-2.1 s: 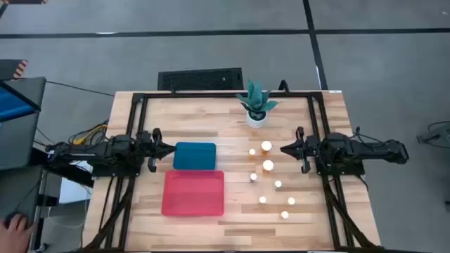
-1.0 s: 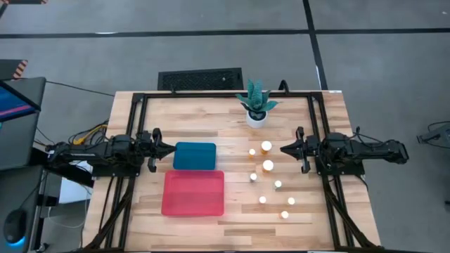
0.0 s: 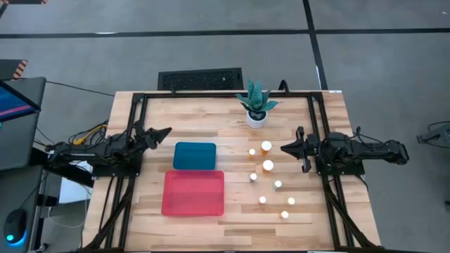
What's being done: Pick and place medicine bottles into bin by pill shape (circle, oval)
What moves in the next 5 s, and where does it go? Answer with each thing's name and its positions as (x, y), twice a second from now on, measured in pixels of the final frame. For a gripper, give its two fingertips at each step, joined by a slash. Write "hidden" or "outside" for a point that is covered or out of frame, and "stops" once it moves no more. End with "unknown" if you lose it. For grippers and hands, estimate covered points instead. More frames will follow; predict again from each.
robot's left gripper: (172, 128)/(172, 128) (168, 123)/(168, 123) (157, 110)/(157, 110) (194, 113)/(196, 118) (238, 129)/(241, 139) (257, 145)/(258, 155) (254, 145)/(254, 155) (254, 147)/(254, 157) (254, 147)/(253, 157) (254, 148)/(254, 157) (255, 150)/(255, 154)
robot's right gripper: (281, 149)/(280, 147) (285, 141)/(284, 140) (299, 122)/(297, 119) (299, 118)/(299, 110) stops

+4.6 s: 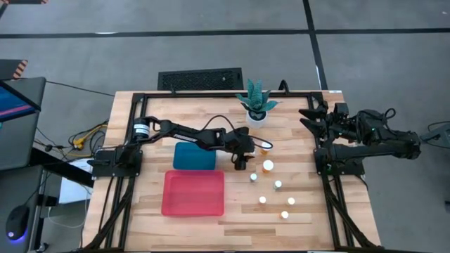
small orange pill bottle with white cap: (251, 154) (248, 157) (246, 160) (243, 164) hidden hidden hidden hidden (231, 124) (211, 131) (191, 137)
robot's left gripper: (254, 149)/(254, 157) (255, 151)/(255, 154) (247, 153)/(248, 155) (239, 150)/(242, 161) (245, 147)/(249, 158) (244, 156)/(248, 166) (243, 157)/(245, 164) (245, 153)/(247, 157) (239, 123)/(242, 127) (197, 130)/(199, 135) (194, 129)/(195, 133)
robot's right gripper: (299, 119)/(298, 111) (299, 119)/(298, 111) (299, 119)/(298, 111) (297, 120)/(297, 112) (297, 120)/(297, 112) (298, 120)/(297, 112) (297, 120)/(297, 113) (297, 121)/(297, 113) (297, 121)/(296, 113) (297, 120)/(297, 112) (263, 127)/(265, 119)

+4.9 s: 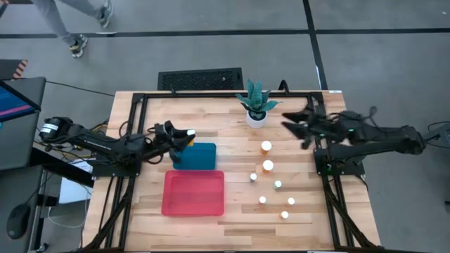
small orange pill bottle with white cap: (191, 138) (190, 135) (188, 132) stops
robot's right gripper: (275, 124)/(276, 116) (225, 140)/(226, 130) (197, 139)/(197, 128) (190, 140)/(190, 128) (190, 139)/(190, 128) (189, 140)/(189, 129) (189, 139)/(189, 128) (185, 141)/(185, 131) (186, 140)/(185, 131) stops

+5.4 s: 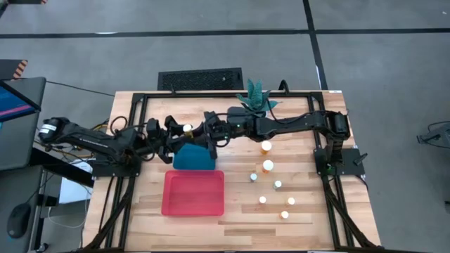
small orange pill bottle with white cap: (188, 132) (191, 139) (194, 153) (194, 154) (195, 154) (195, 155) (196, 156) (197, 156) (197, 155) (189, 156) (185, 155)
robot's left gripper: (192, 127)/(191, 136) (184, 132)/(183, 140) (190, 139)/(191, 149) (195, 149)/(194, 159) (198, 150)/(198, 159) (198, 150)/(198, 158) (198, 152)/(198, 156) (198, 151)/(198, 156) (197, 150)/(197, 155) (186, 159)/(187, 164) (187, 151)/(189, 156)
robot's right gripper: (187, 141)/(186, 137) (190, 149)/(190, 145) (195, 162)/(194, 158) (195, 163)/(194, 159) (195, 164)/(195, 160) (196, 164)/(196, 160) (197, 165)/(196, 161) (198, 167)/(197, 161) (223, 171)/(222, 163) (260, 165)/(258, 156) (266, 153)/(266, 143)

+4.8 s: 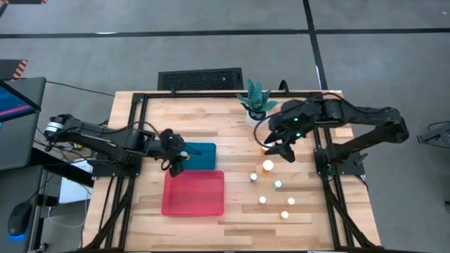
robot's left gripper: (186, 152)/(187, 157) (186, 149)/(188, 153) (188, 149)/(189, 153) (189, 151)/(191, 156) (188, 150)/(191, 156) (188, 149)/(191, 158) (189, 142)/(192, 152) (217, 131)/(220, 143) (252, 154)/(252, 166) (257, 171)/(257, 183) (256, 173)/(255, 184)
robot's right gripper: (265, 154)/(265, 144) (266, 154)/(266, 144) (266, 157)/(266, 147) (266, 157)/(265, 146) (266, 157)/(265, 146) (266, 157)/(265, 147) (272, 157)/(271, 147) (293, 156)/(294, 147) (296, 160)/(297, 150) stops

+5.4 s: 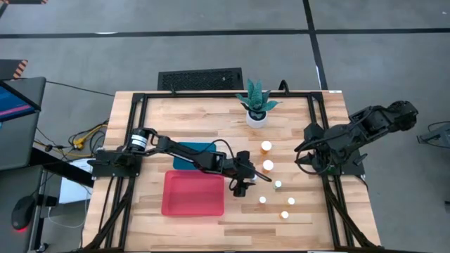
small grey pill bottle with white cap: (253, 178) (253, 178) (242, 171) (218, 166) (185, 183) (178, 180) stops
robot's left gripper: (256, 172)/(255, 183) (256, 173)/(255, 180) (256, 172)/(256, 177) (219, 158)/(220, 165) (185, 179)/(187, 185) (180, 175)/(182, 180) (179, 174)/(181, 179) (178, 174)/(181, 181) (179, 178)/(183, 187) (203, 150)/(207, 160) (243, 137)/(245, 149)

